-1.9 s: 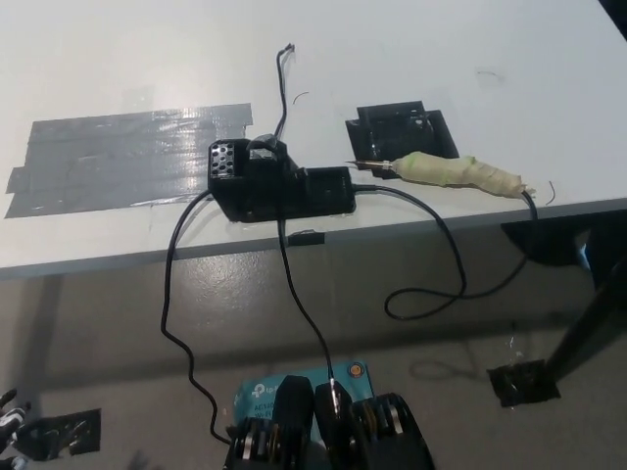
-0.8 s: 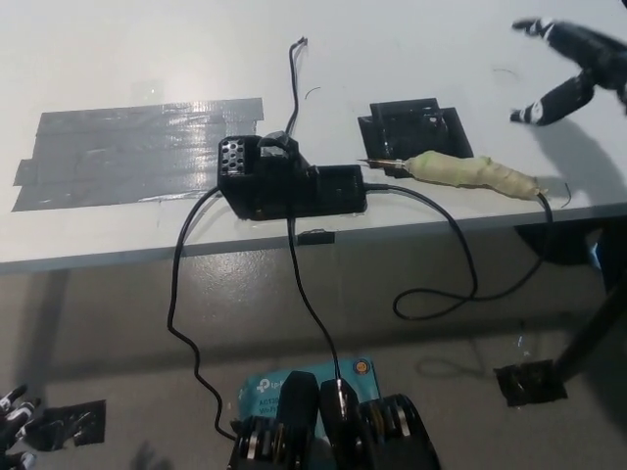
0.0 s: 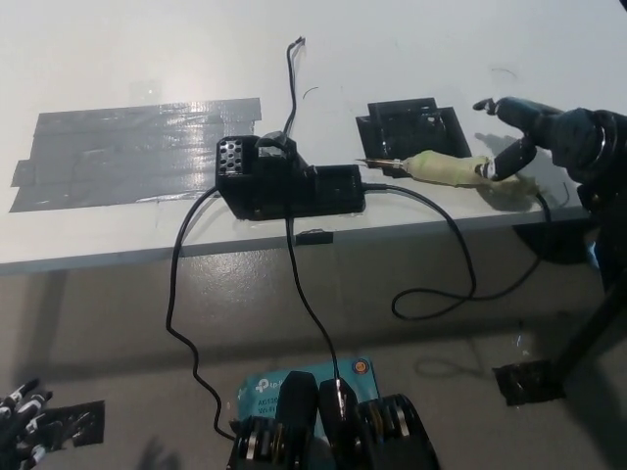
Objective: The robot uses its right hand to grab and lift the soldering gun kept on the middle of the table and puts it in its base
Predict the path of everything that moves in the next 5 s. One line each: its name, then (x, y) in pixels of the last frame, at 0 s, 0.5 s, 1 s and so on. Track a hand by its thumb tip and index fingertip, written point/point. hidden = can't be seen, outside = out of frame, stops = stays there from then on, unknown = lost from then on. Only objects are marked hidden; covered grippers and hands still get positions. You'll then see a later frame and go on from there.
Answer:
soldering iron with yellow-green taped handle: (458, 171) (458, 171) (458, 171) (458, 171) (456, 170) (458, 162) (457, 161) (460, 166) (473, 161) (493, 128) (464, 68)
left robot hand: (36, 382)/(50, 395) (55, 373)/(64, 382) (66, 369)/(75, 380) (74, 359)/(86, 377) (81, 348)/(97, 370) (89, 347)/(104, 367) (103, 350)/(119, 371) (103, 352)/(120, 374) (102, 356)/(118, 378) (99, 357)/(114, 380) (96, 357)/(111, 381)
right robot hand: (477, 170)/(474, 107) (455, 175)/(453, 115) (469, 193)/(465, 139) (470, 198)/(465, 149) (472, 192)/(464, 146) (484, 182)/(468, 139) (480, 185)/(470, 146) (488, 190)/(478, 155) (499, 188)/(493, 153) (518, 163)/(514, 122) (499, 90)/(486, 53)

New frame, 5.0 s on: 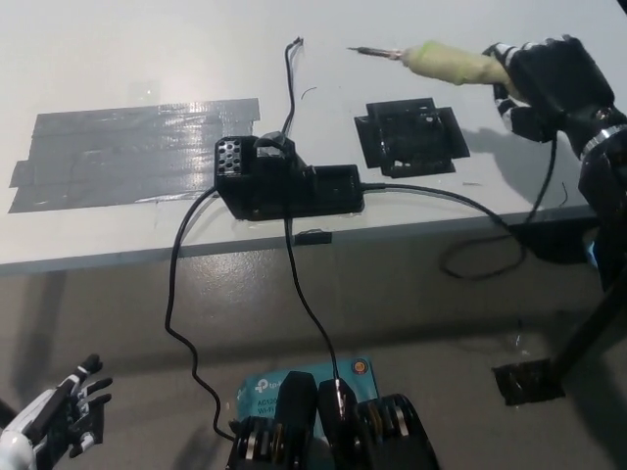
soldering iron with yellow-green taped handle: (464, 68) (416, 97) (396, 118) (388, 125) (387, 126) (391, 124) (391, 113) (400, 104) (401, 114) (393, 109) (391, 86)
left robot hand: (96, 357)/(111, 381) (97, 360)/(110, 384) (97, 362)/(111, 386) (97, 362)/(111, 387) (96, 369)/(110, 395) (93, 375)/(100, 387) (86, 371)/(100, 387) (84, 368)/(101, 386) stops
right robot hand: (499, 90)/(486, 53) (462, 117)/(435, 77) (450, 138)/(413, 97) (440, 138)/(405, 100) (438, 138)/(404, 100) (442, 138)/(408, 100) (442, 126)/(407, 90) (447, 121)/(416, 82) (448, 130)/(419, 92) (442, 124)/(411, 85) (439, 99)/(411, 61)

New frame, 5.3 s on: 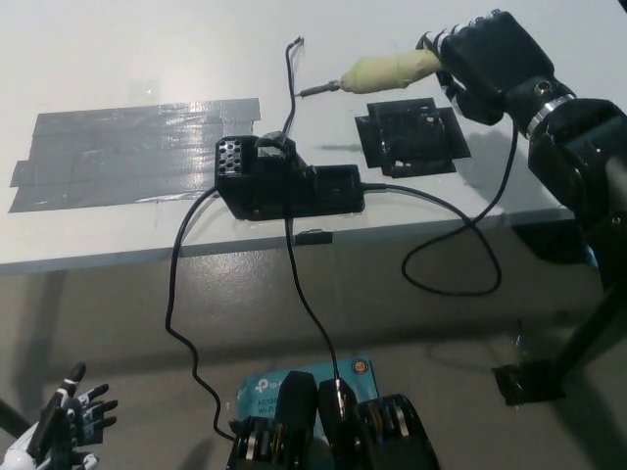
soldering iron with yellow-green taped handle: (397, 71) (395, 87) (391, 106) (384, 114) (379, 111) (386, 114) (391, 125) (376, 133) (356, 121) (347, 121) (362, 127)
left robot hand: (82, 365)/(108, 387) (80, 364)/(107, 387) (78, 363)/(107, 386) (78, 363)/(108, 386) (78, 363)/(109, 386) (78, 363)/(109, 386) (78, 359)/(110, 382) (81, 354)/(112, 377) (85, 350)/(117, 373) (91, 346)/(122, 369) (94, 344)/(124, 367)
right robot hand: (442, 82)/(418, 47) (441, 101)/(414, 64) (437, 123)/(408, 84) (432, 132)/(401, 93) (429, 129)/(398, 89) (434, 132)/(404, 92) (438, 144)/(409, 103) (424, 151)/(396, 110) (405, 139)/(375, 98) (398, 141)/(365, 100) (412, 148)/(379, 109)

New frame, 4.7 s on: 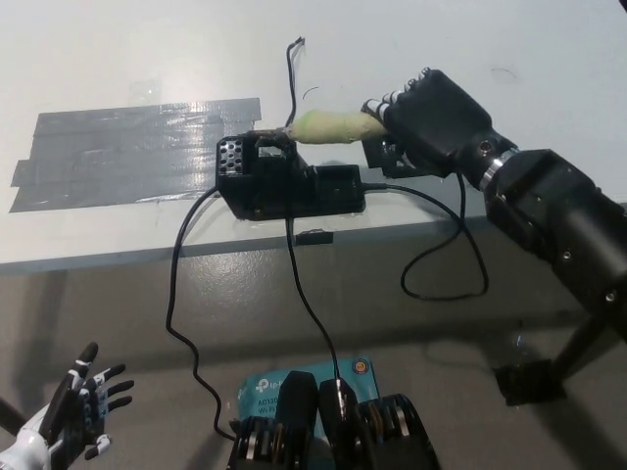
soldering iron with yellow-green taped handle: (346, 126) (372, 128) (380, 128) (379, 122) (377, 107) (376, 110) (380, 136) (382, 149) (382, 138) (372, 139) (359, 142)
right robot hand: (398, 148)/(363, 108) (422, 149)/(389, 109) (429, 149)/(396, 110) (426, 143)/(394, 104) (425, 131)/(395, 89) (425, 135)/(395, 91) (429, 161)/(398, 118) (429, 171)/(399, 130) (430, 160)/(399, 119) (421, 157)/(388, 119) (408, 159)/(375, 123)

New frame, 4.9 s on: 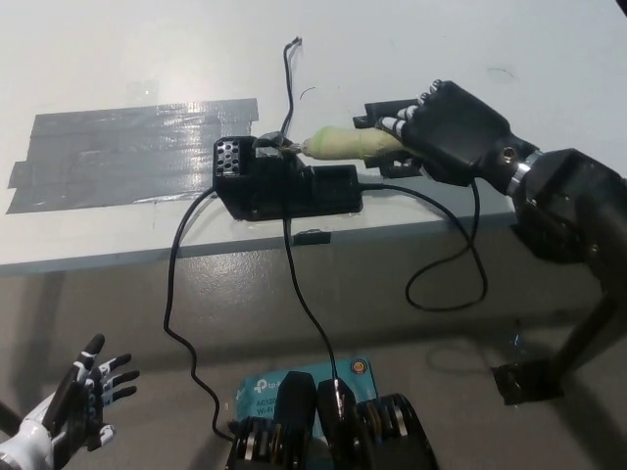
soldering iron with yellow-green taped handle: (362, 143) (348, 137) (336, 131) (328, 126) (319, 125) (304, 124) (299, 121) (326, 125) (333, 126) (336, 126) (346, 123)
left robot hand: (101, 336)/(130, 357) (103, 336)/(131, 357) (109, 336)/(135, 356) (115, 335)/(140, 356) (117, 334)/(140, 354) (117, 334)/(140, 354) (117, 334)/(140, 354) (117, 341)/(139, 361) (117, 347)/(138, 368) (114, 359)/(137, 381) (111, 376)/(133, 398)
right robot hand: (410, 161)/(377, 124) (399, 151)/(364, 116) (390, 143)/(352, 107) (382, 137)/(344, 101) (372, 135)/(334, 98) (357, 134)/(317, 95) (352, 133)/(313, 92) (346, 154)/(301, 98) (351, 171)/(301, 105) (346, 152)/(301, 87) (495, 186)/(470, 110)

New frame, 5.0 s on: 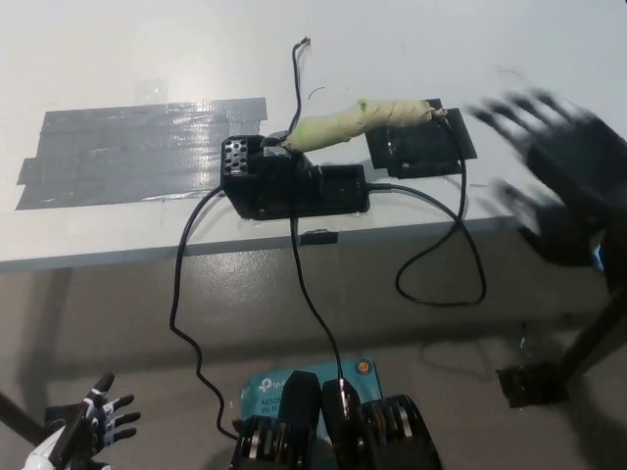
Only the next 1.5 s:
soldering iron with yellow-green taped handle: (346, 123) (330, 125) (333, 125) (339, 124)
left robot hand: (111, 376)/(133, 398) (93, 387)/(115, 410) (59, 419)/(91, 429) (29, 449)/(71, 446)

